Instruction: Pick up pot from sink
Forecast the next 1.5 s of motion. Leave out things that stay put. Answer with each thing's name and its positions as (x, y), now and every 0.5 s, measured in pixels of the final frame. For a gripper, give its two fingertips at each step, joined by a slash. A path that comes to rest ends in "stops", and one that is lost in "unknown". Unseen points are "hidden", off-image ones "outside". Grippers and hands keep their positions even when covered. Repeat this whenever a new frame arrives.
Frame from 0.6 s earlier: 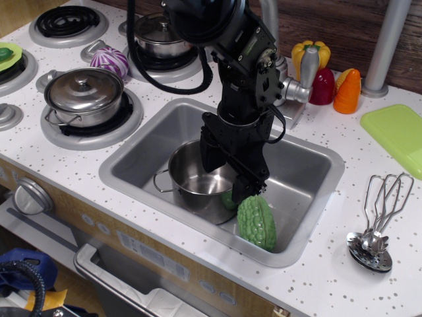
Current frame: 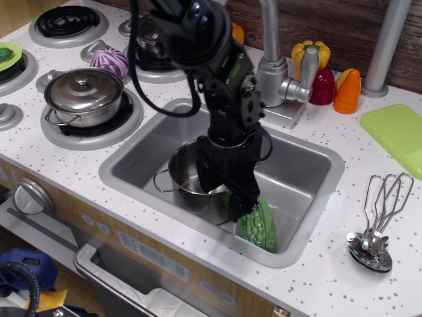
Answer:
open steel pot: (206, 181) (204, 179) (194, 172) (179, 132)
black robot gripper: (206, 191)/(233, 220) (207, 196)/(226, 217) (211, 192)/(217, 197) (198, 158)/(202, 163)

